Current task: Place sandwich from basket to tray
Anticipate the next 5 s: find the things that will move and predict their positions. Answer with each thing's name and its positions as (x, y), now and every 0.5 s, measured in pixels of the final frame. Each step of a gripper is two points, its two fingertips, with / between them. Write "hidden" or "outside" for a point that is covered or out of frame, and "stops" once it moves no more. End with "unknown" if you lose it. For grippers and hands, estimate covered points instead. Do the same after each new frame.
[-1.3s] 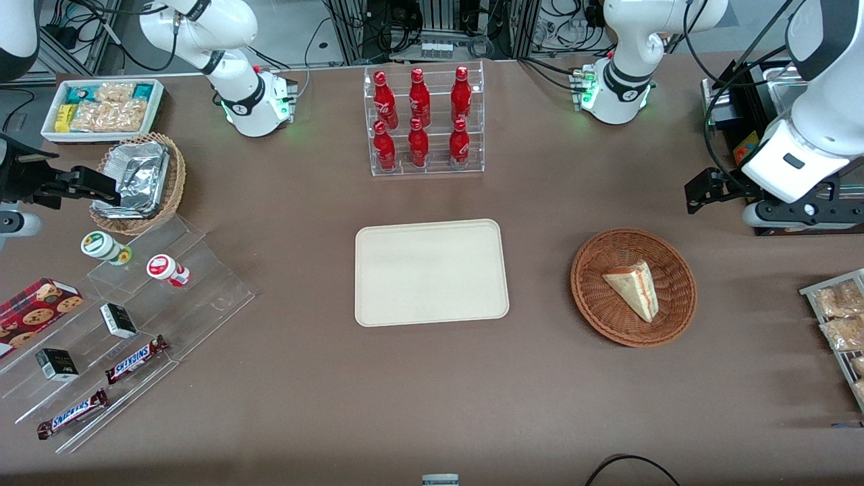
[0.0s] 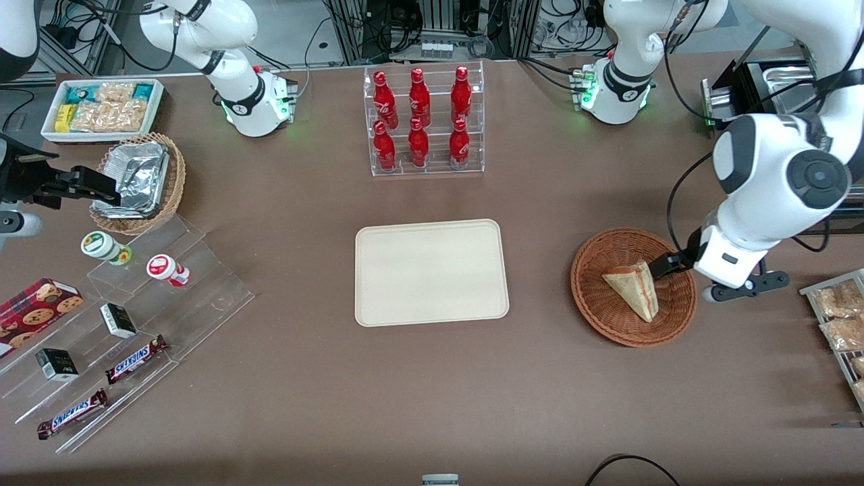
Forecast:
triangular sandwich: (635, 289) (635, 289) (635, 289) (635, 289) (635, 289) (623, 289) (585, 281) (506, 282) (462, 277) (424, 272) (423, 270)
gripper: (657, 276)/(699, 266) (639, 278)/(674, 264) (631, 277)/(664, 263) (626, 282)/(659, 268) (626, 283)/(643, 275) (621, 278)/(631, 274) (591, 264)/(598, 263) (496, 259)/(503, 259) (448, 257)/(455, 257) (423, 256)/(429, 257) (421, 255)/(430, 256)

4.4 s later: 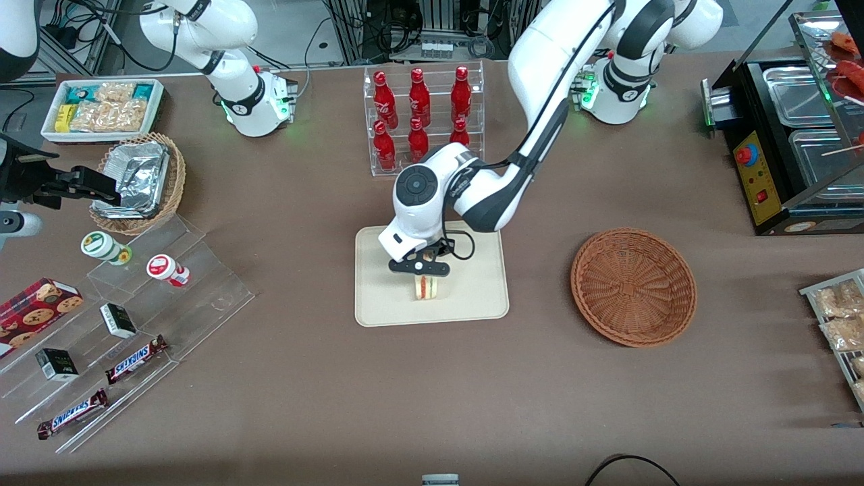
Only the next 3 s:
gripper: (424, 257)/(430, 257) (423, 255)/(429, 256) (411, 257)/(441, 259) (445, 259)/(489, 253) (553, 234)/(602, 231) (656, 222)/(708, 222) (718, 218)/(773, 218)

